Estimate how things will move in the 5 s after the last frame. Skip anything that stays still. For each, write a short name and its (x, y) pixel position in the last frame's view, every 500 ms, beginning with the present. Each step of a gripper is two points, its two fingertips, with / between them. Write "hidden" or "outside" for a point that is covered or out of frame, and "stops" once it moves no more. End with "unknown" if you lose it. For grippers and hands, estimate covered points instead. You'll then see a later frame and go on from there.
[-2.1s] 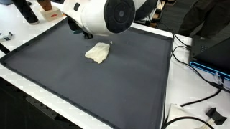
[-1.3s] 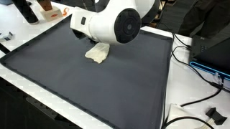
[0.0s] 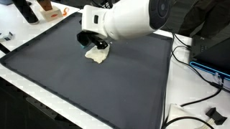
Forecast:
teal plastic scoop: (84, 43) (87, 44) (89, 46) (92, 48) (98, 51) (102, 51) (104, 50) (106, 49) (108, 47) stops
gripper: (84, 33)/(90, 40) (82, 32)/(89, 40) (82, 31)/(89, 39) (85, 34)/(93, 40) (89, 38)/(96, 42) (93, 40)/(100, 43) (94, 41)/(100, 42) (95, 41)/(101, 41) (98, 42)/(103, 40) (100, 42)/(104, 41) (99, 44)/(103, 42)

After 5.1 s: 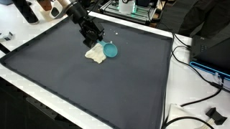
teal plastic scoop: (109, 49) (109, 50) (108, 48) (106, 45) (103, 38) (100, 29) (98, 21) (98, 13) (97, 9) (97, 7) (94, 9)
gripper: (99, 44)/(103, 42) (98, 44)/(103, 42) (98, 44)/(102, 42) (96, 40)/(101, 38) (92, 31)/(97, 29) (89, 18)/(95, 18) (90, 6)/(95, 9) outside outside outside outside

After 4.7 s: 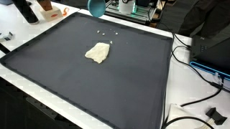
teal plastic scoop: (96, 6) (93, 12) (93, 24) (99, 34) (100, 39) (96, 45) (96, 45) stops
gripper: outside outside (81, 17)/(88, 16) (87, 30)/(93, 27) (88, 36)/(94, 33) (86, 41)/(91, 39) (86, 41)/(91, 39) (87, 42)/(91, 40) stops

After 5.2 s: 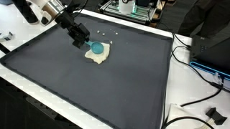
teal plastic scoop: (96, 47) (96, 47) (96, 47) (96, 47) (96, 47) (97, 46) (98, 41) (95, 32) (94, 22) (91, 15) (87, 11)
gripper: (86, 44)/(90, 43) (86, 43)/(90, 42) (86, 44)/(90, 43) (86, 44)/(90, 43) (87, 43)/(90, 42) (87, 42)/(91, 40) (87, 37)/(92, 35) (83, 26)/(90, 25) (82, 11)/(89, 12) (81, 1)/(88, 4) outside

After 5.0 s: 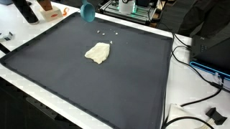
teal plastic scoop: (87, 11) (86, 10) (85, 10) (82, 11) (78, 12) (78, 14) (79, 21) (81, 26) (83, 30) (81, 33) (79, 36)
gripper: outside outside outside outside outside/(79, 5) outside/(81, 10) (80, 9)/(82, 19) (83, 16)/(84, 25) (85, 22)/(87, 31) (84, 24)/(87, 33) (82, 25)/(85, 34)

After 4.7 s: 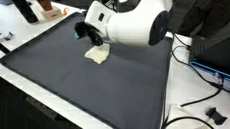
teal plastic scoop: (80, 34) (79, 37) (79, 42) (79, 49) (80, 53) (84, 56) (91, 55) (99, 55) (105, 54) (106, 51) (106, 49)
gripper: (83, 24)/(86, 33) (81, 26)/(86, 35) (81, 31)/(86, 40) (79, 36)/(86, 45) (77, 40)/(86, 48) (78, 41)/(88, 47) (83, 41)/(93, 45) (89, 43)/(99, 45) (94, 44)/(103, 44) (95, 42)/(103, 42) (95, 41)/(101, 41)

